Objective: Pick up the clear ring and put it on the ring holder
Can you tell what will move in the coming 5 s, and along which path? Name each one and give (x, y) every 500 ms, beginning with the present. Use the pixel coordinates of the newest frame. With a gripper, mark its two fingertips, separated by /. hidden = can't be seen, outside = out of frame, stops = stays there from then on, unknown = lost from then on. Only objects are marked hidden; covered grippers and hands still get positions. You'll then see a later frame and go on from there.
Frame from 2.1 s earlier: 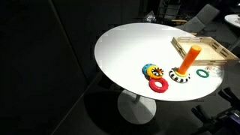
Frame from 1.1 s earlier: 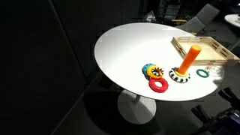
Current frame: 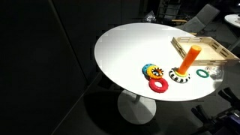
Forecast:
gripper: outside outside/(237, 54) (238, 59)/(224, 60) (229, 66)/(215, 67) (223, 68)/(209, 70) (218, 68)/(205, 70) (218, 68)/(205, 69) (221, 68)/(207, 69) stops

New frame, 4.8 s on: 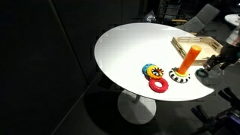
clear plastic ring: (215, 72) (214, 69) (214, 70) (215, 72) (215, 72) (215, 72) (215, 70) (213, 62) (211, 54) (205, 46) (202, 40)
gripper: (221, 69)/(208, 70) (221, 66)/(208, 67) (224, 65)/(210, 66) (226, 68)/(212, 70) (223, 70)/(209, 70) (221, 72)/(207, 72) (221, 70)/(207, 71) (221, 63)/(208, 63) (215, 55)/(202, 55) (209, 46)/(196, 46) (205, 40)/(192, 39)

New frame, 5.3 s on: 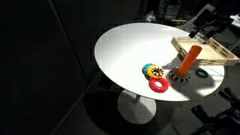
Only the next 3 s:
clear plastic ring: (201, 39) (199, 42) (198, 46) (197, 50) (193, 55) (182, 70) (183, 70)
gripper: (204, 40)/(191, 38) (204, 43)/(191, 40) (203, 47)/(189, 45) (199, 51)/(187, 50) (200, 48)/(187, 50) (204, 50)/(190, 52) (212, 47)/(198, 48)

